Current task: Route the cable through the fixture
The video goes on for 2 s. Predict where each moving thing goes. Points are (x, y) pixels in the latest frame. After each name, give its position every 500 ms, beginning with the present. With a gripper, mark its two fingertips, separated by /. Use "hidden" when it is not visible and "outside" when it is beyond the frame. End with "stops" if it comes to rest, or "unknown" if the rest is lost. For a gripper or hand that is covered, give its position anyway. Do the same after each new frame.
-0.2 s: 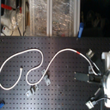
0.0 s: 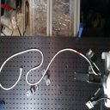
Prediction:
robot's right gripper: (97, 75)/(97, 74) (94, 75)/(94, 74) (88, 78)/(88, 77) (87, 78)/(87, 76) (86, 76)/(86, 75)

